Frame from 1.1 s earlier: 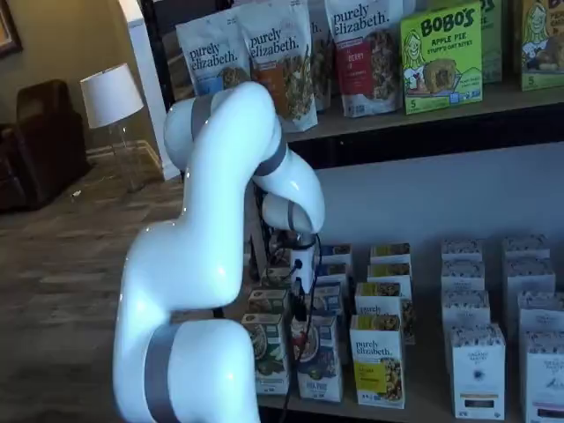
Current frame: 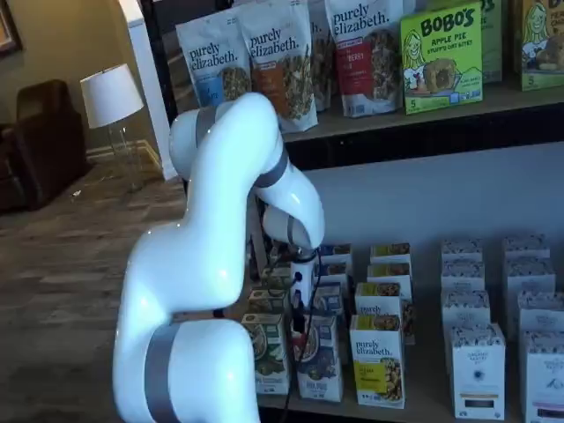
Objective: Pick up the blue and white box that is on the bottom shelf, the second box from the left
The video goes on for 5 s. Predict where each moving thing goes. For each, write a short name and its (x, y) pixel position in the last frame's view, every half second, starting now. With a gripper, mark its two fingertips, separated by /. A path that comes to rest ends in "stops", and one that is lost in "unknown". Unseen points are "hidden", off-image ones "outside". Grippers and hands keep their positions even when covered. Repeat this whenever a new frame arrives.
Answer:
gripper: (299, 328)/(306, 304) (303, 328)/(310, 304) (306, 329)/(312, 305) (306, 331)/(312, 308) (306, 337)/(312, 314) (304, 333)/(311, 309) (306, 330)/(312, 306) (307, 335)/(313, 312) (306, 341)/(312, 318) (308, 342)/(312, 323) (308, 342)/(313, 323)

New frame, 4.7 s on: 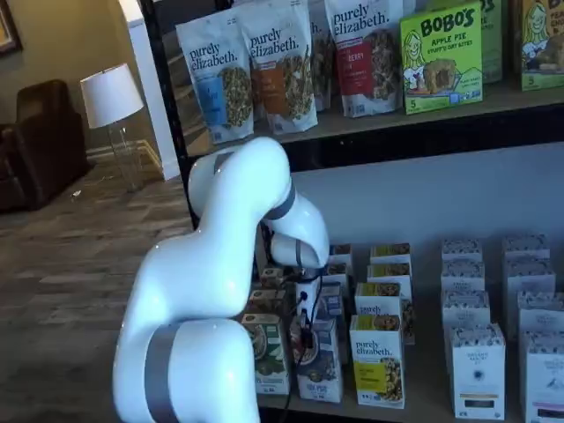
blue and white box: (317, 359) (317, 359) (317, 360) (316, 360) (316, 361) (309, 370) (303, 379) (295, 381) (285, 374) (279, 367) (276, 361)
gripper: (308, 342)/(313, 323) (308, 342)/(313, 323) (308, 343)/(312, 327) (307, 344)/(311, 329) (306, 344)/(310, 330) (301, 351)/(305, 337) (291, 361)/(296, 346) (283, 364)/(288, 347) (271, 356)/(277, 339) (263, 349)/(269, 332) (259, 343)/(265, 325)

